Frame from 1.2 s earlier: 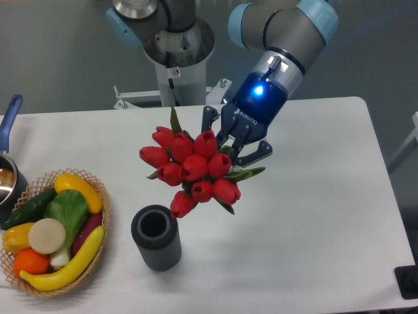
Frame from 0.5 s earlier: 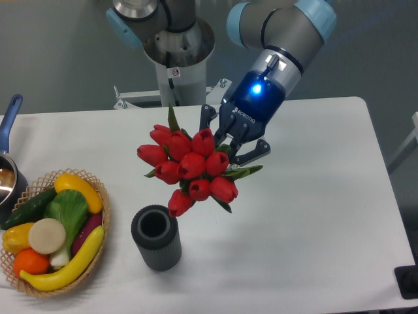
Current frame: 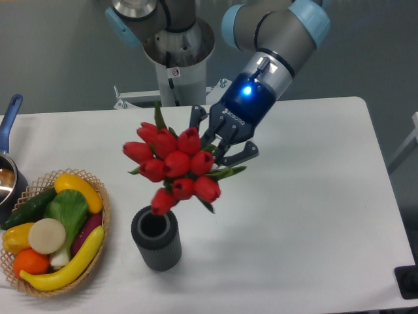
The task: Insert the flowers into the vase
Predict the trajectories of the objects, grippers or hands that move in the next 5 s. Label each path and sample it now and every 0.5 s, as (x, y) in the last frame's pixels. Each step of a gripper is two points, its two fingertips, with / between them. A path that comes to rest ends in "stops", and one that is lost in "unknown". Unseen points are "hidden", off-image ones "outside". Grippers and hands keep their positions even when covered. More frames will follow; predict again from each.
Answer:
red tulip bouquet: (178, 164) (148, 142) (130, 132) (122, 132) (114, 146) (123, 165) (133, 184) (142, 203) (147, 209) (149, 212) (149, 215)
gripper: (201, 180)/(188, 171) (166, 168)/(155, 156) (147, 166)/(138, 154) (141, 170)/(132, 158) (124, 183)/(117, 170) (131, 196)/(124, 183) (138, 209)/(131, 196) (146, 222)/(139, 209) (151, 225)/(143, 213) (153, 228)/(146, 215) (156, 231)/(144, 211)

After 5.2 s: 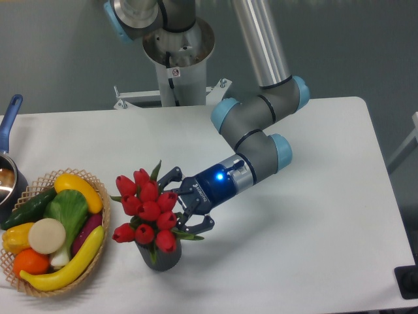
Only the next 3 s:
gripper: (159, 234)/(144, 209) (167, 237)/(145, 200) (170, 240)/(147, 204) (199, 228)/(173, 197) (210, 190)/(181, 166) (257, 144)/(223, 130) (287, 123)/(254, 110)

